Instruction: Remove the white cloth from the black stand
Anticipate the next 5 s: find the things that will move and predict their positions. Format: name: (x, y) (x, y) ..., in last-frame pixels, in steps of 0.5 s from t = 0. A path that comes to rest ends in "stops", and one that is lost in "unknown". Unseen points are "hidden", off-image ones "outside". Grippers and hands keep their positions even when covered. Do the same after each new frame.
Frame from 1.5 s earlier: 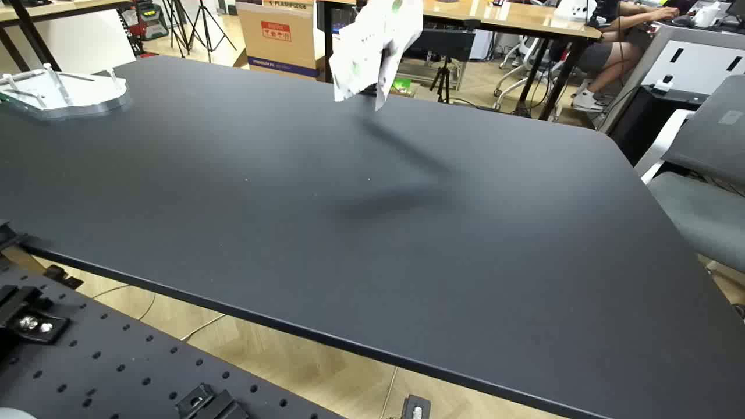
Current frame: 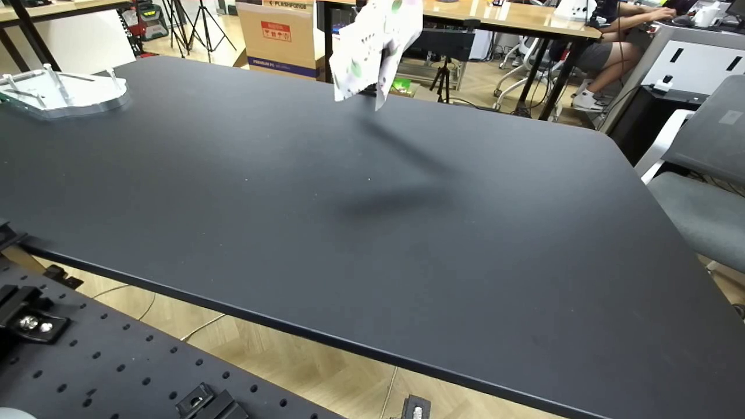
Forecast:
white patterned cloth: (374, 42) (374, 42) (374, 42) (374, 42) (374, 42) (374, 42) (375, 42) (373, 41) (351, 27) (289, 32) (267, 73)

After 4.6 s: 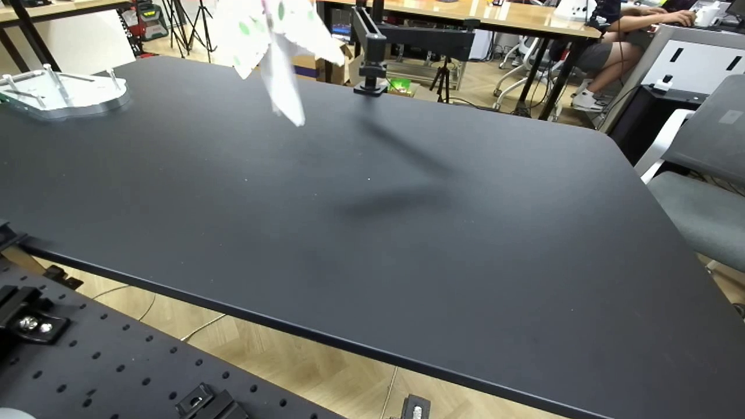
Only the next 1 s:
white patterned cloth: (274, 35) (266, 83) (269, 146)

